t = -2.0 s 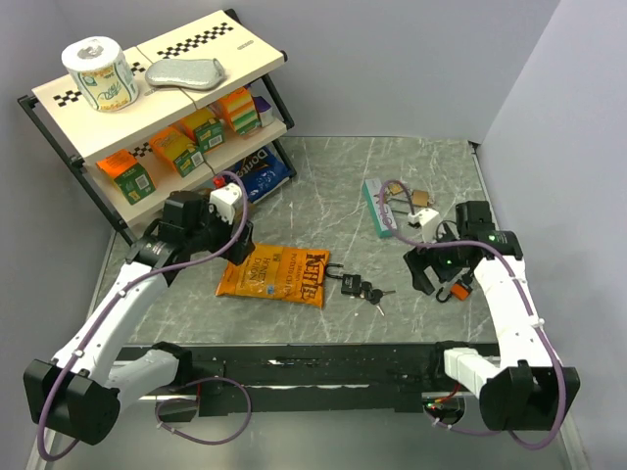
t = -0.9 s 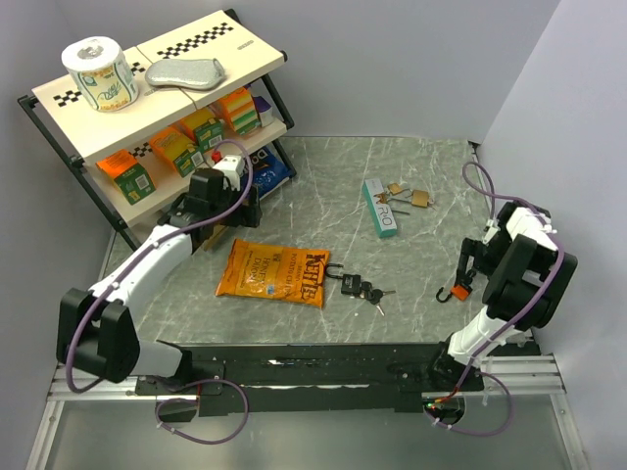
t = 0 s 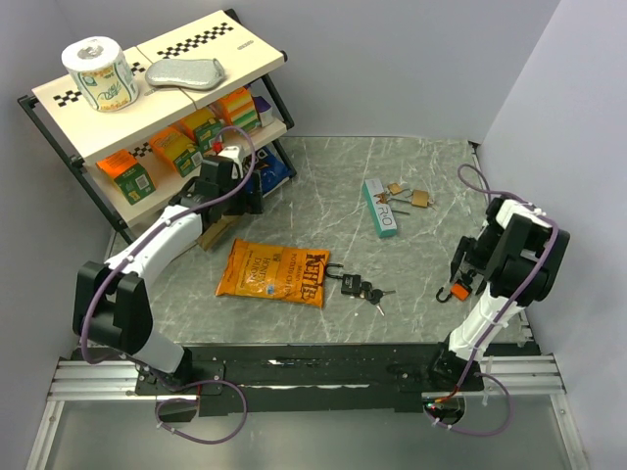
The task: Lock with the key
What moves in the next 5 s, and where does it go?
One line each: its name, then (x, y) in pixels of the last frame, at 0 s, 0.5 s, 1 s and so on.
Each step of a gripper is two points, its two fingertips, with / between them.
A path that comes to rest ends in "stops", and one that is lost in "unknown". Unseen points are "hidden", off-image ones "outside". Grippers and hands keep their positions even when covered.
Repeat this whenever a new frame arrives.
orange padlock: (456, 292) (448, 288) (441, 263) (414, 228) (371, 195) (366, 194) (362, 202) (360, 204) (357, 205) (346, 211) (346, 235)
small keys of orange padlock: (467, 278) (460, 274) (454, 249) hidden hidden hidden hidden hidden (371, 198) (367, 204) (370, 234)
robot's left gripper: (232, 204)/(262, 204) (229, 206)/(260, 204) (248, 194)/(276, 199) (299, 190)/(317, 209) (351, 202)/(370, 224) (345, 211)/(360, 226) (345, 207)/(357, 218) (346, 207)/(353, 213) (350, 210)/(350, 210) (336, 220)/(336, 220) (335, 245)/(335, 245)
robot's right gripper: (452, 282)/(476, 293) (445, 285)/(462, 292) (440, 261)/(454, 269) (412, 199)/(424, 209) (367, 179)/(379, 189) (363, 182)/(376, 191) (359, 190)/(371, 199) (358, 191)/(370, 201) (354, 190)/(371, 203) (377, 199)/(400, 179) (363, 254)/(367, 220)

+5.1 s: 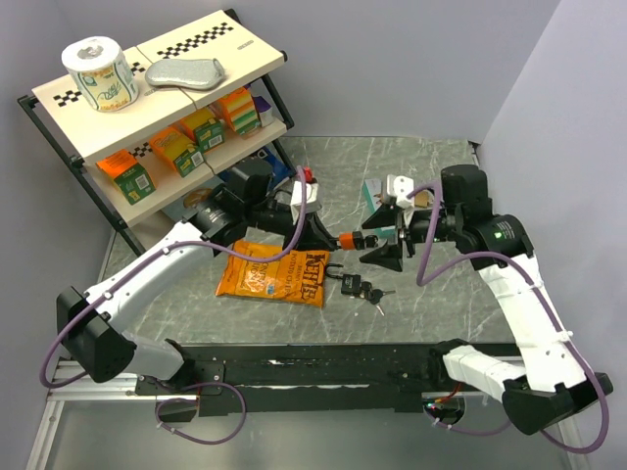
orange padlock: (346, 241) (349, 251) (347, 251) (346, 250) (345, 249) (344, 248) (342, 247) (339, 248) (335, 241) (328, 245) (332, 257)
small keys of orange padlock: (370, 242) (372, 252) hidden hidden hidden hidden hidden hidden (358, 242) (352, 250) (359, 262)
robot's left gripper: (335, 247)/(335, 247) (338, 255)/(338, 255) (337, 255)/(337, 255) (337, 251)/(336, 258) (329, 255)/(328, 261) (329, 254)/(329, 260) (329, 255)/(329, 256) (333, 260)/(333, 261) (330, 260)/(329, 261) (318, 254)/(317, 255) (322, 263)/(321, 264)
robot's right gripper: (360, 258)/(361, 227) (355, 267)/(353, 245) (354, 263)/(354, 252) (351, 262)/(350, 252) (350, 262)/(350, 251) (350, 262)/(350, 251) (348, 260)/(348, 250) (343, 264)/(343, 254) (343, 269)/(343, 254) (357, 263)/(360, 239) (353, 255)/(354, 247)

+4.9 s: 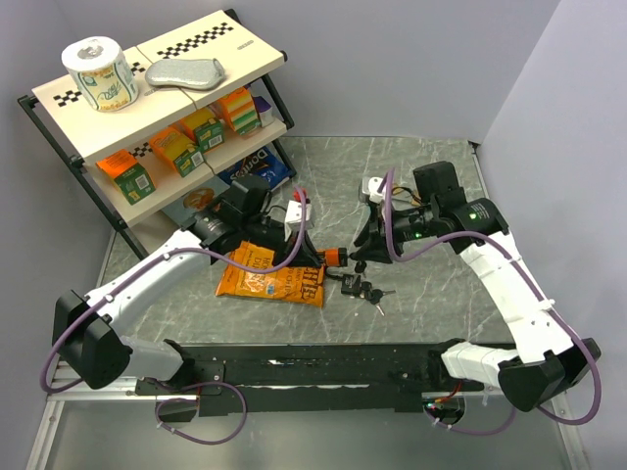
orange padlock: (332, 258) (334, 255) (326, 254) (328, 252) (331, 253) (341, 255) (350, 257) hidden hidden hidden (456, 273)
small keys of orange padlock: (359, 262) (360, 259) (438, 247) (477, 259) (478, 262) (476, 263) (475, 263) (475, 263) (475, 263) hidden hidden
robot's left gripper: (322, 264)/(321, 265) (323, 260)/(323, 261) (315, 262)/(315, 262) (317, 259)/(317, 260) (318, 262)/(318, 262) (332, 255)/(332, 255) (342, 268)/(342, 268) (344, 271)/(344, 271) (340, 268)/(345, 272) (297, 206)/(317, 222) (285, 206)/(308, 222)
robot's right gripper: (353, 257)/(354, 244) (362, 252)/(362, 252) (446, 244)/(446, 244) (479, 253)/(479, 253) (472, 255)/(488, 250) (419, 234)/(441, 209) (358, 280)/(361, 244) (352, 271)/(352, 249) (364, 270)/(365, 253) (432, 274)/(444, 268) (446, 271)/(460, 270)

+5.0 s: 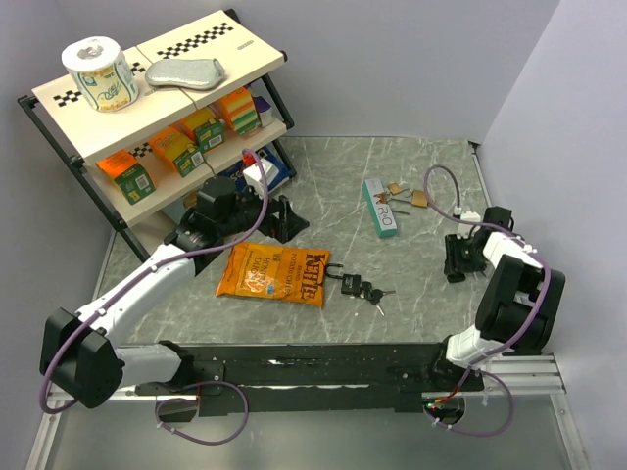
black padlock: (346, 281) (346, 281) (346, 281) (346, 281) (345, 281) (344, 279) (345, 274) (342, 267) (338, 270) (337, 271) (338, 276)
key bunch of black padlock: (374, 296) (374, 296) (374, 296) (374, 296) (374, 296) (372, 293) (370, 284) (371, 279) (364, 280) stops
robot's left gripper: (285, 206)/(308, 222) (287, 213)/(308, 230) (284, 219)/(301, 236) (279, 223)/(295, 238) (274, 222)/(291, 234) (270, 222)/(287, 230) (264, 211)/(279, 225) (298, 241)/(300, 273) (315, 258)/(315, 284) (322, 258)/(323, 270) (322, 270)/(322, 270)
robot's right gripper: (446, 271)/(460, 270) (440, 259)/(465, 257) (375, 270)/(389, 245) (352, 294)/(358, 267) (352, 295)/(355, 273) (348, 293)/(350, 275) (347, 279)/(350, 262) (346, 275)/(349, 264) (342, 274)/(343, 267) (341, 273)/(342, 267) (342, 269)/(345, 257)

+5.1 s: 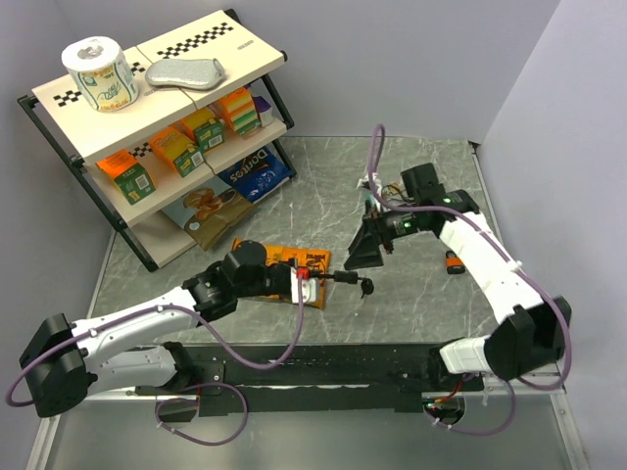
black padlock: (338, 276) (340, 269) (341, 263) (342, 262) (339, 262) (337, 262) (336, 259) (337, 258) (339, 261) (341, 262) (330, 233)
key bunch of black padlock: (365, 285) (367, 276) (368, 269) hidden hidden (366, 273) (368, 271) (366, 270) (368, 274) (364, 286) (354, 249)
robot's left gripper: (322, 274)/(322, 274) (319, 254)/(319, 254) (322, 264)/(322, 264) (324, 261)/(324, 261) (321, 250)/(321, 264) (317, 254)/(318, 270) (318, 262)/(318, 268) (322, 266)/(322, 266) (328, 268)/(328, 269) (334, 259)/(334, 259) (312, 230)/(312, 230)
robot's right gripper: (345, 266)/(349, 251) (360, 270)/(367, 239) (353, 277)/(352, 245) (345, 280)/(343, 262) (344, 276)/(344, 264) (343, 274)/(342, 263) (341, 272)/(341, 261) (340, 271)/(340, 260) (337, 276)/(337, 267) (332, 285)/(331, 276) (346, 265)/(347, 236)

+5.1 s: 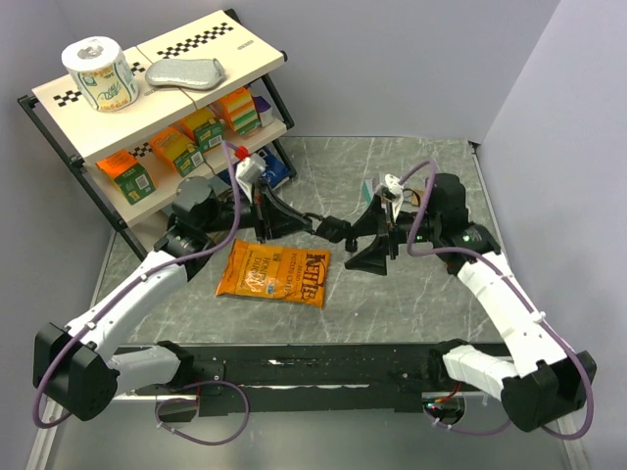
black padlock: (328, 227) (330, 213) (329, 212) (329, 220) (330, 231) (329, 234) (328, 234) (327, 236) (326, 238) (327, 242) (330, 247)
key bunch of black padlock: (352, 242) (357, 226) hidden hidden hidden hidden hidden hidden (350, 249) (352, 251) (356, 258)
robot's left gripper: (311, 222)/(311, 223) (312, 208)/(312, 209) (312, 206)/(312, 206) (306, 218)/(306, 231) (305, 233)/(304, 245) (312, 242)/(312, 242) (316, 243)/(316, 244) (323, 246)/(323, 246) (312, 243)/(312, 243) (314, 249)/(314, 250) (316, 251)/(316, 251)
robot's right gripper: (345, 263)/(345, 234) (328, 243)/(330, 215) (322, 232)/(322, 221) (325, 243)/(325, 233) (329, 251)/(328, 241) (328, 255)/(326, 245) (327, 256)/(325, 246) (324, 258)/(321, 249) (344, 257)/(344, 229) (353, 251)/(354, 238) (355, 252)/(355, 252)

